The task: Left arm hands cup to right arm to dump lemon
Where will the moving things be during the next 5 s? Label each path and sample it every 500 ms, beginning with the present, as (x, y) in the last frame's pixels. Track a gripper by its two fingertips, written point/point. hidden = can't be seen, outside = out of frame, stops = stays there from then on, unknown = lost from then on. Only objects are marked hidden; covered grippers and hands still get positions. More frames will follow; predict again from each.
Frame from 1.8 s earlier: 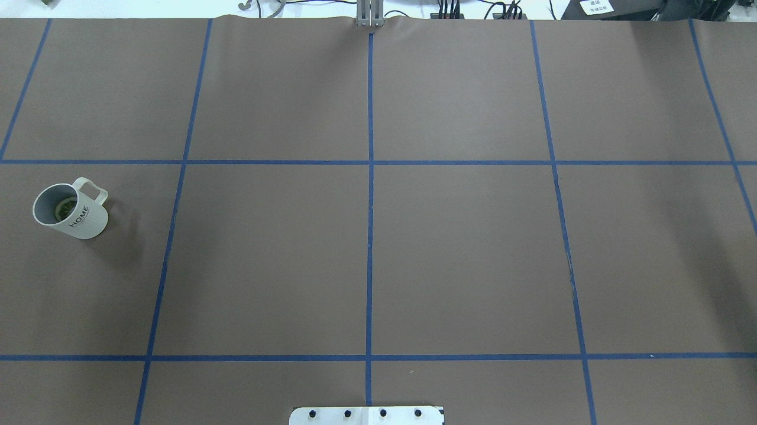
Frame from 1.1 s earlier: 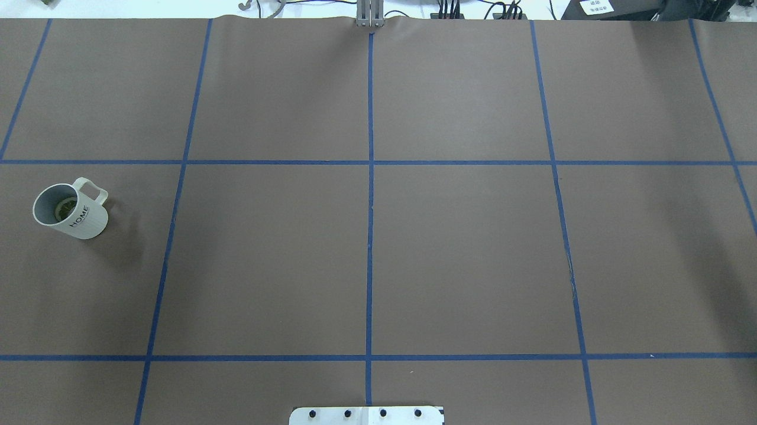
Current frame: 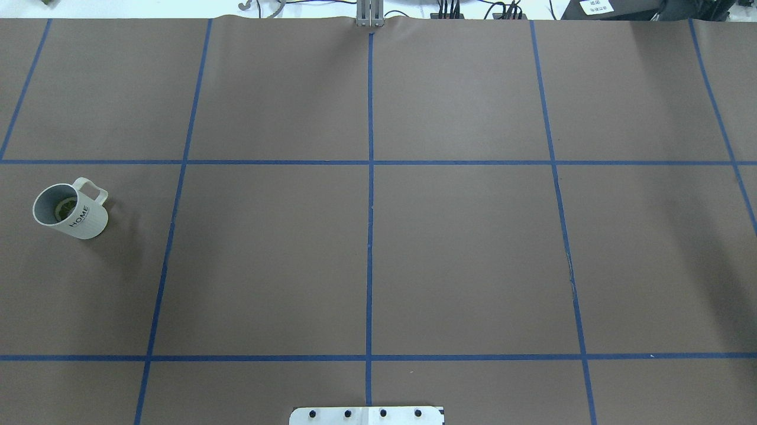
white mug: (73, 210) (73, 210) (73, 210) (73, 210) (73, 210) (79, 207) (106, 191) (174, 162) (242, 132) (290, 122) (320, 120)
lemon slice: (67, 209) (67, 209) (67, 209) (67, 209) (67, 209) (73, 206) (99, 191) (167, 163) (234, 134) (284, 125) (315, 122)
robot's left gripper: outside outside/(25, 187) (2, 196)/(45, 198) (10, 197)/(51, 201) (20, 201)/(55, 204) (42, 203)/(50, 204) (69, 187)/(70, 187) (125, 137)/(127, 137) (203, 129)/(205, 128) (270, 121)/(271, 121) (294, 121)/(295, 121)
robot's right gripper: outside outside outside outside outside outside outside (736, 155)/outside (640, 138)/(677, 123) (547, 124)/(587, 111) (472, 137)/(514, 124)

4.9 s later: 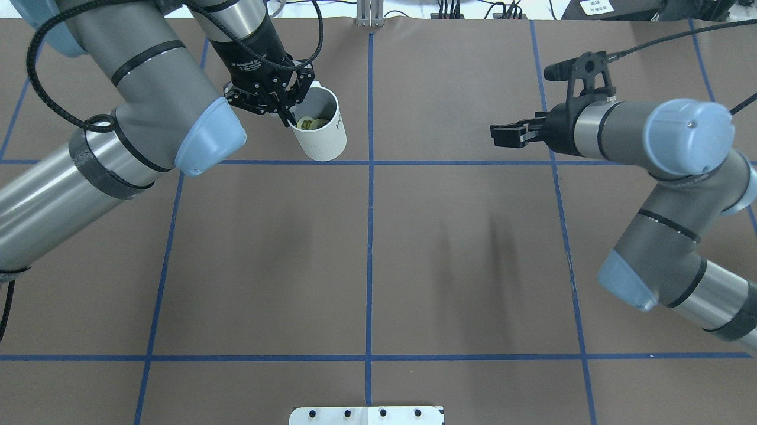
white mug: (318, 122) (326, 116) (336, 111) (348, 104) (364, 116) (377, 130) (384, 142) (389, 149) (394, 158) (399, 170) (399, 175)
lemon slice: (312, 124) (322, 118) (333, 111) (345, 104) (361, 117) (375, 131) (380, 142) (385, 150) (391, 159) (397, 170) (397, 176)
robot's left gripper: (290, 122)/(292, 122) (302, 116)/(304, 115) (308, 109)/(310, 109) (324, 103)/(325, 103) (342, 117)/(344, 117) (352, 130)/(354, 130) (359, 142)/(361, 141) (363, 148)/(365, 147) (369, 158)/(371, 157) (374, 169)/(376, 168) (376, 175)/(378, 174)
robot's right gripper: (491, 132)/(532, 119) (436, 147)/(480, 135) (411, 162)/(457, 149) (385, 183)/(433, 169) (376, 187)/(426, 174) (375, 183)/(427, 171) (374, 186)/(424, 174) (373, 186)/(424, 175) (373, 189)/(424, 178) (372, 192)/(423, 179) (370, 196)/(421, 182)

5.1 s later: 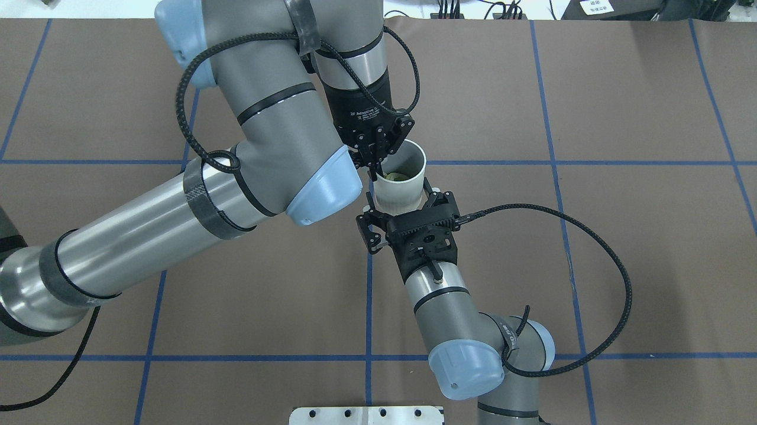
white mug: (399, 176) (396, 177) (394, 178) (394, 178) (395, 178) (418, 168) (441, 157) (533, 163) (633, 172) (721, 179) hidden
robot's left gripper: (375, 176)/(377, 175) (370, 179)/(372, 179) (370, 181)/(372, 180) (370, 181)/(372, 180) (362, 184)/(383, 175) (333, 158)/(390, 133) (311, 139)/(368, 113) (305, 141)/(361, 116) (300, 144)/(354, 120) (297, 140)/(352, 117) (296, 139)/(350, 116)
robot's right gripper: (370, 196)/(421, 182) (370, 194)/(421, 181) (369, 193)/(419, 180) (369, 192)/(418, 179) (368, 192)/(414, 181) (375, 194)/(420, 183) (400, 175)/(445, 165) (509, 151)/(551, 146) (627, 158)/(650, 160) (716, 181)/(732, 183) outside

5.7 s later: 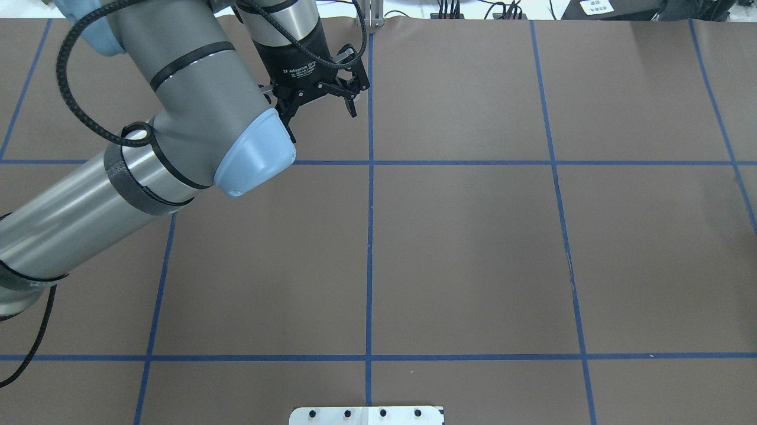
robot's left gripper: (295, 138)/(350, 114) (295, 137)/(350, 113) (294, 136)/(349, 112) (292, 135)/(346, 112) (290, 130)/(344, 107) (284, 121)/(339, 98) (282, 116)/(337, 93) (282, 109)/(339, 85) stops

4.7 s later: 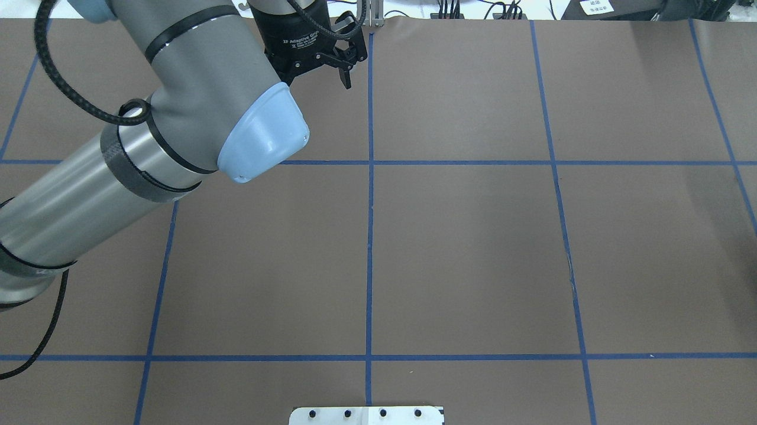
white mug: hidden (744, 179) (685, 161) (580, 146) (484, 145) (436, 142) (402, 138) (401, 141) (399, 147) (396, 148) (392, 149)
robot's left gripper: (286, 110)/(343, 86) (288, 109)/(345, 85) (288, 110)/(345, 87) (295, 108)/(352, 84) (301, 103)/(357, 80) (315, 101)/(370, 77) (329, 106)/(381, 85) (346, 127)/(391, 110) (355, 143)/(395, 130) (358, 147)/(390, 135) (357, 150)/(386, 140)
robot's right gripper: outside outside/(756, 191) (696, 151)/(683, 172) (554, 144)/(573, 153) (455, 159)/(490, 155) (402, 153)/(440, 146) (376, 154)/(416, 145) (376, 154)/(417, 145) (374, 159)/(416, 150) (371, 159)/(413, 149) (366, 159)/(408, 149)

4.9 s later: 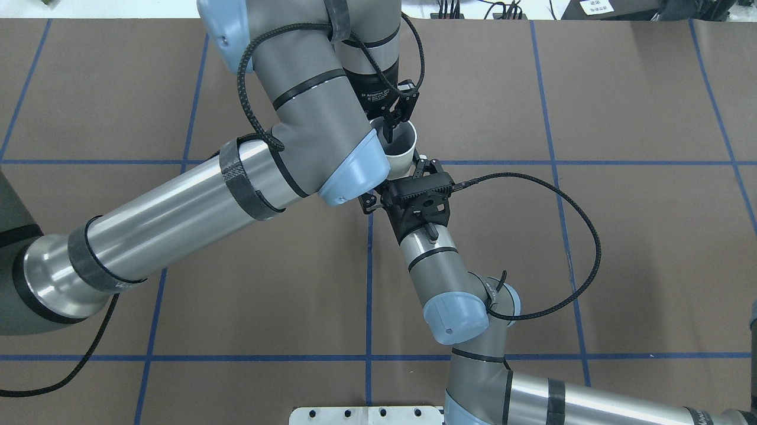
white mug: (392, 149) (392, 149) (392, 149) (392, 148) (392, 148) (395, 149) (395, 149) (385, 125) (365, 84) (294, 73) (228, 78)
robot's left gripper: (356, 150)/(386, 139) (359, 151)/(383, 143) (360, 151)/(383, 143) (360, 152)/(382, 144) (360, 152)/(380, 146) (372, 154)/(375, 153) (373, 153)/(375, 152) (363, 131)/(365, 130) (341, 85)/(343, 84) (278, 65)/(281, 64) (171, 87)/(174, 86)
robot's right gripper: (367, 159)/(409, 149) (366, 159)/(408, 149) (366, 159)/(408, 149) (366, 159)/(408, 149) (366, 158)/(408, 148) (365, 158)/(409, 148) (362, 165)/(409, 154) (360, 172)/(408, 161) (359, 172)/(406, 160) (372, 151)/(419, 136) (430, 116)/(472, 103)

